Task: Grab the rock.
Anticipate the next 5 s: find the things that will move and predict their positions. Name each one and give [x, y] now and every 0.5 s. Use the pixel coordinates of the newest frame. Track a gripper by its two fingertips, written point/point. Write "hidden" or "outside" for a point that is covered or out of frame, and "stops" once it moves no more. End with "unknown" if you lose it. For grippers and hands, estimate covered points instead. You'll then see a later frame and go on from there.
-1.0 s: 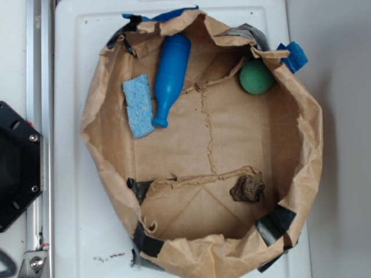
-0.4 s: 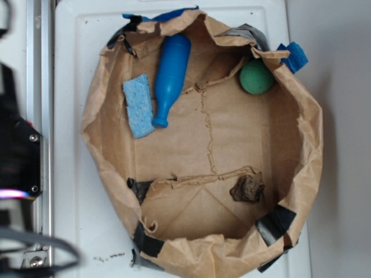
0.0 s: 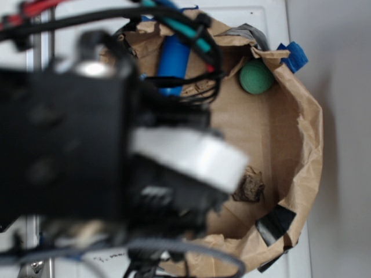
robot's right gripper: [158, 135]/[158, 218] [205, 117]/[197, 192] [210, 118]/[201, 190] [216, 118]/[207, 176] [233, 129]/[226, 182] [243, 149]/[236, 201] [233, 157]/[220, 209] [231, 159]/[218, 211] [246, 163]/[233, 216] [256, 170]/[244, 219] [260, 175]/[251, 211]

